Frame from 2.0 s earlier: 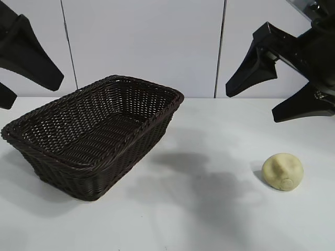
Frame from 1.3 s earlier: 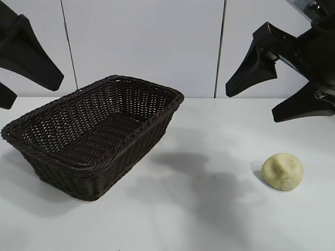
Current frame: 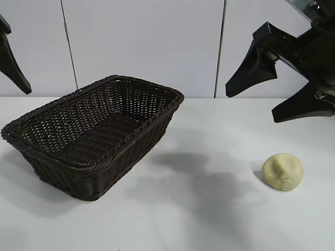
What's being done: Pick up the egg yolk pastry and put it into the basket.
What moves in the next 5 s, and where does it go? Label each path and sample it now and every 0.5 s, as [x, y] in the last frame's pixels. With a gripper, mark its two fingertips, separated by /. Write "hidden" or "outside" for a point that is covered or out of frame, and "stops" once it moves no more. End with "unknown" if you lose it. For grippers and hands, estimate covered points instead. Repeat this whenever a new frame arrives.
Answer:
dark brown wicker basket: [93, 135] [93, 135] [93, 135] [93, 135] [97, 137] [118, 143] [109, 131] [97, 115] [111, 129] [123, 144] [126, 152]
robot's left gripper: outside/[19, 104] outside/[42, 109] [2, 162]/[47, 139] [22, 179]/[60, 159] [30, 176]/[53, 163] [41, 170]/[46, 166] [31, 136]/[36, 133] [18, 104]/[23, 102] [41, 124]/[45, 123] [56, 136]/[60, 134] [60, 140]/[65, 138]

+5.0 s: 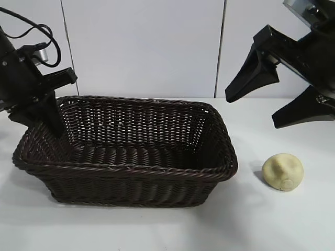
robot's left gripper: [60, 140]/[65, 138] [53, 142]/[75, 134] [37, 128]/[66, 121] outside/[12, 111] outside outside outside stops
robot's right gripper: [237, 106]/[267, 123] [237, 106]/[267, 123] [237, 106]/[267, 123] [237, 106]/[268, 123] [237, 106]/[268, 123] [237, 106]/[268, 123] [237, 106]/[267, 123] [236, 107]/[267, 124] [237, 109]/[268, 126] [265, 103]/[297, 120] [290, 124]/[322, 140]

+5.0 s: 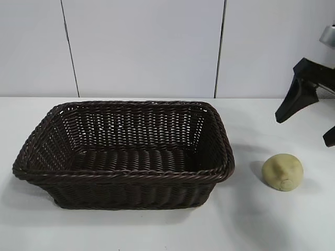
pale yellow egg yolk pastry: [283, 172] [283, 172] [283, 172] [283, 172] [283, 172] [283, 173] [275, 108] [217, 89] [133, 122] [135, 148] [135, 162]
robot's right gripper: [289, 126]/[321, 142] [285, 149]/[317, 164] [277, 161]/[308, 177] [275, 156]/[305, 172] [277, 157]/[301, 170] [285, 173]/[290, 176] [274, 107]/[275, 108] [211, 82]/[212, 83] [134, 119]/[135, 120] [132, 140]/[141, 144] [114, 129]/[146, 142]

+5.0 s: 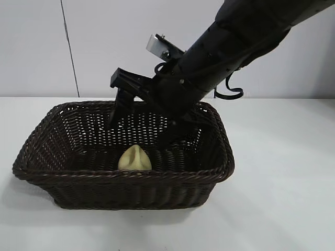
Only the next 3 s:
robot's right gripper: [117, 131]/[148, 144] [117, 95]/[151, 104] [215, 78]/[247, 77] [314, 71]/outside outside outside outside

